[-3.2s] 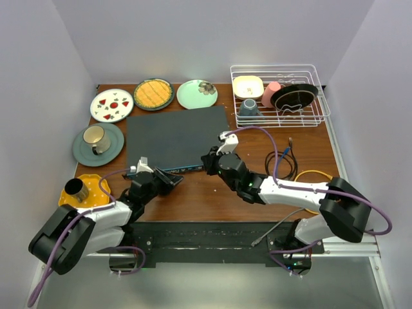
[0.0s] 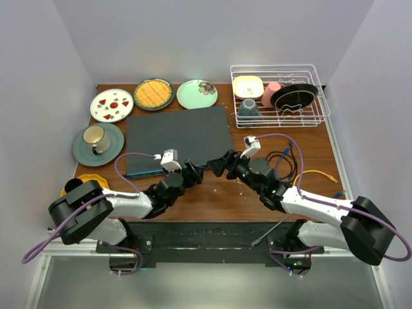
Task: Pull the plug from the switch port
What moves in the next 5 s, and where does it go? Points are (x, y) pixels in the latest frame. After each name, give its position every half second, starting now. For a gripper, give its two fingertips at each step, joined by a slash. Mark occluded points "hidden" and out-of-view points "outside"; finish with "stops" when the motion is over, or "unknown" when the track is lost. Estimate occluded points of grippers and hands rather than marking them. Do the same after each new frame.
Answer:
robot's left gripper: (190, 170)/(204, 167) (186, 170)/(201, 166) (188, 167)/(203, 166) (189, 168)/(204, 169) (191, 168)/(201, 169) (205, 169)/(211, 170) (194, 156)/(206, 157) (153, 172)/(166, 164) (147, 178)/(161, 169) (162, 171)/(174, 161) (162, 171)/(172, 161)
robot's right gripper: (208, 162)/(220, 162) (208, 163)/(221, 163) (209, 163)/(221, 163) (209, 163)/(222, 163) (210, 162)/(222, 162) (211, 162)/(223, 162) (216, 162)/(229, 162) (227, 168)/(233, 169) (227, 172)/(231, 173) (204, 167)/(210, 168) (194, 170)/(203, 170)

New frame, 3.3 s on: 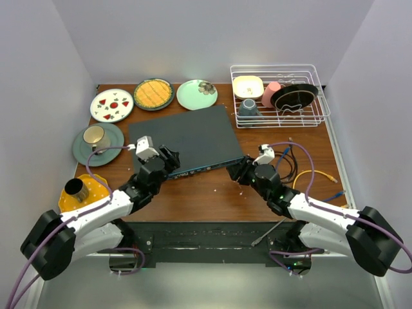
robot's left gripper: (164, 158)/(177, 153) (142, 179)/(154, 170) (160, 171)/(174, 162) (162, 171)/(172, 160) (162, 171)/(172, 161) (163, 172)/(172, 161) (166, 172)/(174, 162) (164, 176)/(172, 165) stops
robot's right gripper: (227, 167)/(234, 169) (229, 171)/(233, 172) (214, 173)/(220, 174) (192, 164)/(198, 165) (192, 173)/(207, 171) (201, 165)/(224, 168) (199, 160)/(219, 170) (200, 172)/(217, 183) (201, 168)/(217, 180) (200, 167)/(215, 179) (199, 167)/(213, 180)

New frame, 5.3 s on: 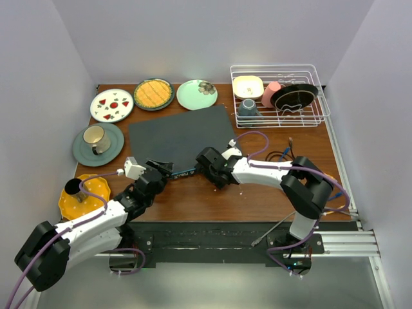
robot's right gripper: (199, 168)/(213, 180) (201, 171)/(215, 183) (201, 171)/(214, 183) (200, 170)/(214, 183) (200, 170)/(213, 182) (198, 170)/(212, 182) (199, 171)/(212, 183) (200, 170)/(212, 183) (200, 171)/(212, 183) (214, 176)/(227, 188) (212, 174)/(213, 174)

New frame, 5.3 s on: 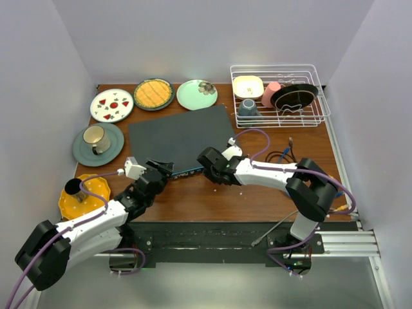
robot's right gripper: (208, 173)/(208, 173) (201, 169)/(206, 173) (199, 171)/(204, 175) (199, 170)/(204, 174) (197, 166)/(202, 170) (203, 173)/(206, 176) (202, 171)/(206, 174) (200, 169)/(203, 172) (198, 170)/(202, 173) (197, 171)/(198, 173) (197, 173)/(198, 174)

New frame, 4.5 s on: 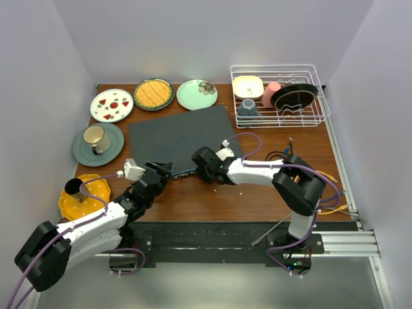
robot's left gripper: (165, 177)/(171, 166) (165, 176)/(171, 165) (165, 176)/(171, 165) (167, 176)/(173, 165) (166, 177)/(172, 167) (162, 187)/(169, 176) (161, 187)/(169, 177) (161, 188)/(168, 177) (161, 187)/(161, 187) (160, 174)/(163, 171) (159, 179)/(163, 176)

